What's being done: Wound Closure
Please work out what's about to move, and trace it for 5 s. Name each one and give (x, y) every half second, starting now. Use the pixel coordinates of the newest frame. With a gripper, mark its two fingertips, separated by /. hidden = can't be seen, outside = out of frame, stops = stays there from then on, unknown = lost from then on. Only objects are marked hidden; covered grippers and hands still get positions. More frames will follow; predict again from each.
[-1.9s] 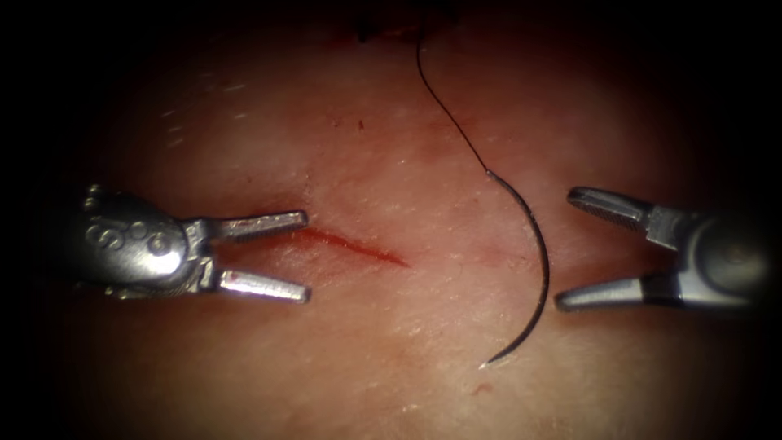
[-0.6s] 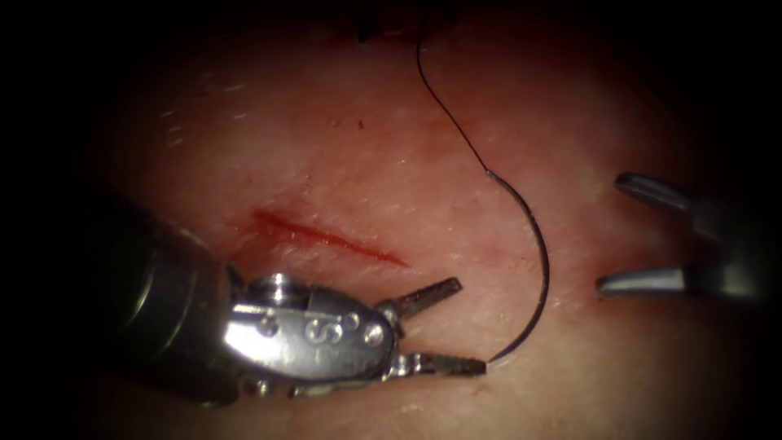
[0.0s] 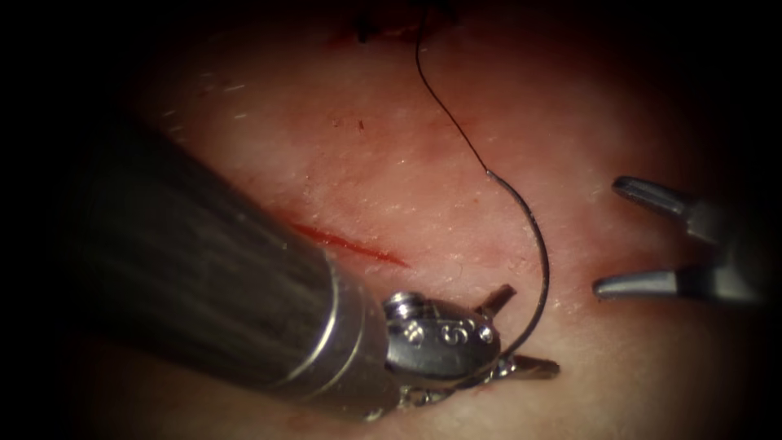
curved suture needle: (528, 269) (560, 271) (508, 246) (456, 220) (414, 199) (413, 197) (417, 195) (414, 194) (422, 202) (427, 195) (408, 161)
black suture thread: (440, 98) (552, 86) (503, 69) (453, 52) (413, 39) (411, 37) (418, 35) (399, 35) (385, 42) (395, 49) hidden
left gripper: (512, 288)/(558, 369) (530, 326)/(541, 345) (479, 301)/(491, 320) (428, 275)/(441, 296) (387, 254)/(401, 276) (387, 251)/(402, 273) (390, 253)/(404, 275) (390, 252)/(404, 277) (369, 226)/(412, 316) (335, 200)/(400, 341) (295, 195)/(342, 305)
right gripper: (613, 185)/(594, 287) (612, 185)/(593, 287) (560, 159)/(526, 251) (507, 134)/(459, 216) (465, 113)/(402, 185) (460, 108)/(384, 174) (457, 115)/(379, 175) (430, 125)/(379, 160) (414, 130)/(392, 144) (413, 117)/(394, 132) (386, 83)/(370, 99)

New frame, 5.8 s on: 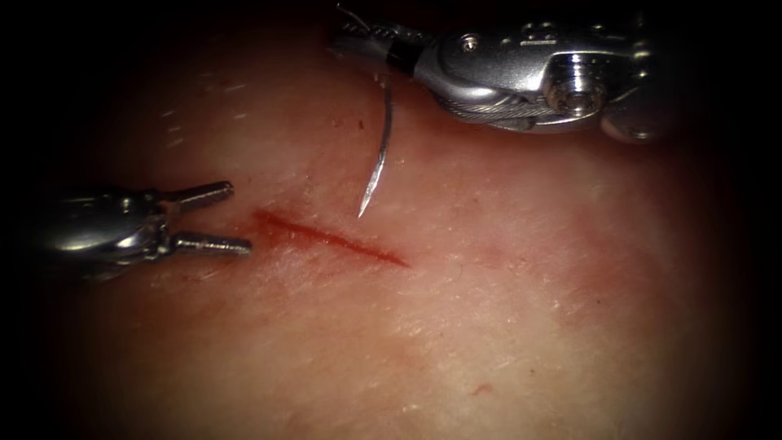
curved suture needle: (376, 106) (279, 88) (263, 103) (258, 115) (263, 126) (259, 144) (258, 183) (276, 205) (285, 213) (304, 213) (310, 195)
black suture thread: hidden hidden (147, 84) (134, 103) (137, 116) (132, 145) (131, 203) (148, 231) (156, 237) (167, 206) (175, 161)
left gripper: (232, 188)/(250, 247) (243, 218)/(258, 254) (243, 229)/(257, 263) (244, 233)/(255, 262) (244, 236)/(253, 262) (241, 237)/(250, 263) (249, 246)/(255, 265) (262, 252)/(266, 268) (266, 255)/(269, 270) stops
right gripper: (343, 28)/(332, 46) (224, 37)/(214, 54) (215, 55)/(208, 75) (205, 73)/(198, 94) (210, 78)/(204, 101) (200, 100)/(197, 126) (197, 146)/(198, 171) (215, 166)/(217, 190) (220, 175)/(221, 198) (254, 174)/(250, 196) (270, 145)/(263, 168)

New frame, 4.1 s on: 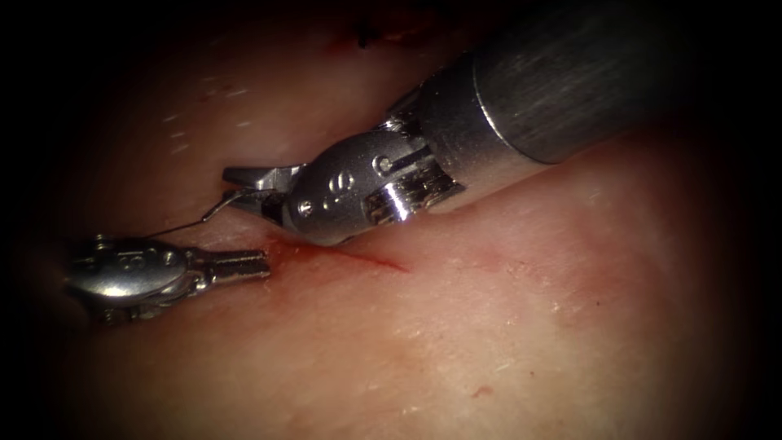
curved suture needle: (290, 210) (308, 213) (310, 188) (308, 171) (312, 165) (318, 159) (323, 155) (323, 155) (320, 157) (307, 168) (289, 195)
black suture thread: (159, 233) (169, 199) (177, 151) (182, 122) (212, 96) (248, 70) (281, 47) (300, 38) (305, 34) (300, 39) (284, 53)
right gripper: (224, 174)/(225, 197) (261, 174)/(256, 196) (271, 135)/(263, 159) (275, 109)/(267, 134) (285, 98)/(275, 122) (296, 90)/(284, 112) (306, 84)/(292, 104) (310, 88)/(294, 105) (308, 90)/(292, 104) (298, 105)/(281, 119) (282, 135)/(265, 147)

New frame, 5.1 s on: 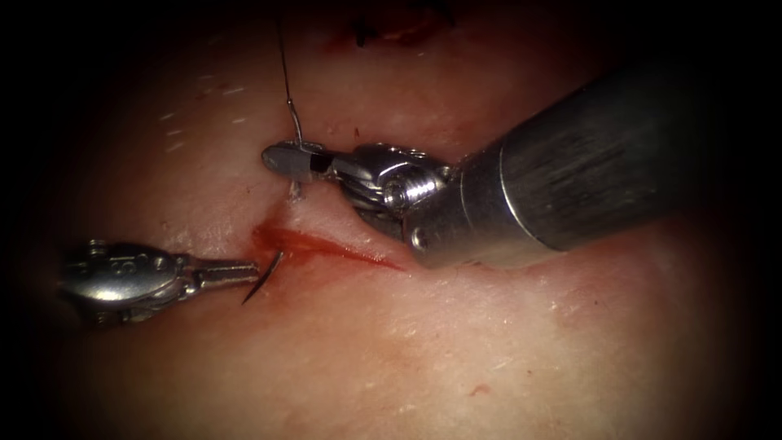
curved suture needle: (286, 202) (287, 209) (292, 213) (297, 217) (298, 210) (291, 205) (271, 270) hidden hidden (321, 189) (348, 217)
black suture thread: (282, 56) (292, 65) (293, 65) (293, 65) (301, 58) (306, 56) (332, 84) (330, 111) (295, 125) (289, 131) (291, 132)
left gripper: (255, 264)/(258, 277) (265, 260)/(271, 288) (279, 253)/(290, 304) (293, 247)/(309, 320) (296, 256)/(307, 302) (275, 253)/(282, 281) (238, 323)/(237, 347) (214, 259)/(210, 283) (204, 46)/(204, 68) (320, 251)/(324, 276) (357, 285)/(362, 310)
right gripper: (279, 144)/(263, 155) (283, 148)/(265, 160) (294, 142)/(270, 158) (305, 136)/(275, 156) (310, 136)/(278, 156) (306, 141)/(273, 164) (309, 146)/(277, 171) (326, 150)/(295, 179) (351, 155)/(321, 190) (377, 139)/(349, 171) (379, 159)/(353, 181)

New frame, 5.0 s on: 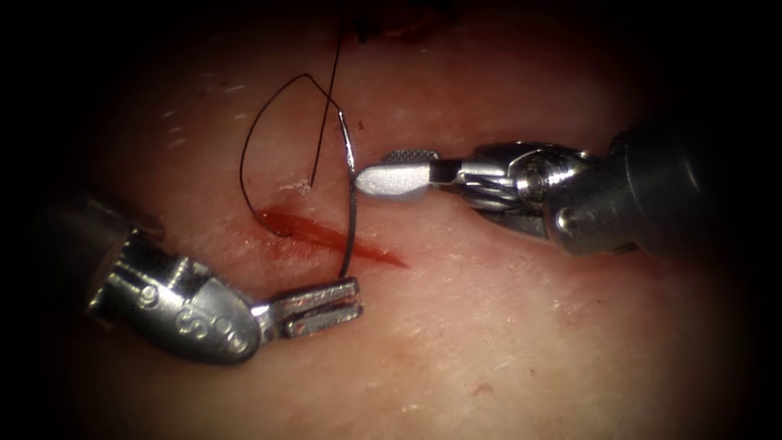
curved suture needle: (348, 216) (352, 220) (350, 218) (363, 209) (363, 190) (359, 182) (358, 191) (368, 192) stops
black suture thread: (291, 132) (295, 128) (292, 126) (303, 117) (308, 109) (307, 108) (305, 111) (310, 112) (312, 114) (320, 122) (317, 122)
left gripper: (357, 285)/(362, 309) (363, 291)/(365, 318) (364, 291)/(366, 317) (302, 264)/(309, 364) (259, 248)/(263, 317) (305, 243)/(303, 253) (323, 242)/(319, 247) (296, 231)/(282, 242) (302, 231)/(296, 236) (327, 218)/(321, 226) (308, 226)/(302, 236)
right gripper: (381, 159)/(356, 181) (354, 159)/(320, 180) (337, 166)/(311, 179) (345, 154)/(326, 165) (343, 124)/(327, 138) (337, 111)/(320, 127) (332, 117)/(316, 134) (338, 119)/(328, 136) stops

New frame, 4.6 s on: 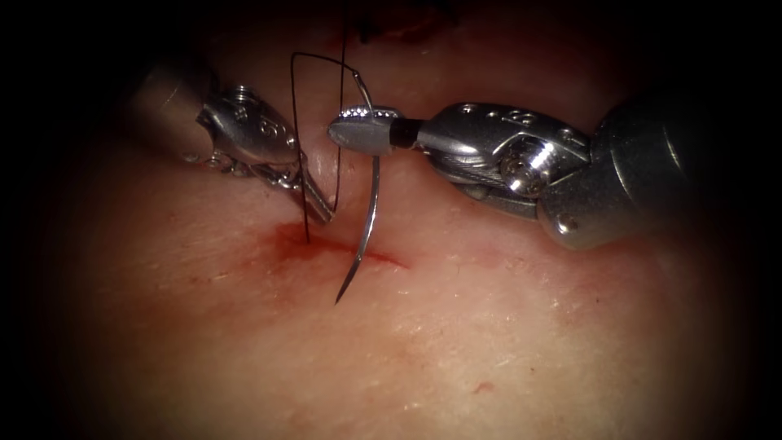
curved suture needle: (368, 187) (368, 189) (368, 191) (368, 191) (368, 192) (370, 160) (346, 139) (317, 156) (304, 165) (295, 172) (289, 179)
black suture thread: (321, 123) (316, 122) (310, 120) (310, 121) (310, 122) (314, 118) (296, 116) (280, 127) (275, 133) (271, 138) (268, 141)
left gripper: (332, 215)/(326, 224) (302, 229)/(296, 239) (271, 242)/(266, 254) (310, 244)/(303, 252) (308, 251)/(296, 257) (315, 253)/(291, 257) (308, 251)/(279, 254) (301, 251)/(273, 254) (272, 252)/(246, 266) (237, 253)/(214, 280) (221, 262)/(201, 295)
right gripper: (340, 114)/(329, 130) (340, 115)/(329, 132) (340, 117)/(329, 134) (340, 117)/(329, 134) (341, 119)/(330, 136) (348, 87)/(335, 105) (324, 66)/(308, 82) (292, 83)/(276, 102) (279, 96)/(263, 115) (269, 107)/(254, 126) (264, 117)/(249, 135)

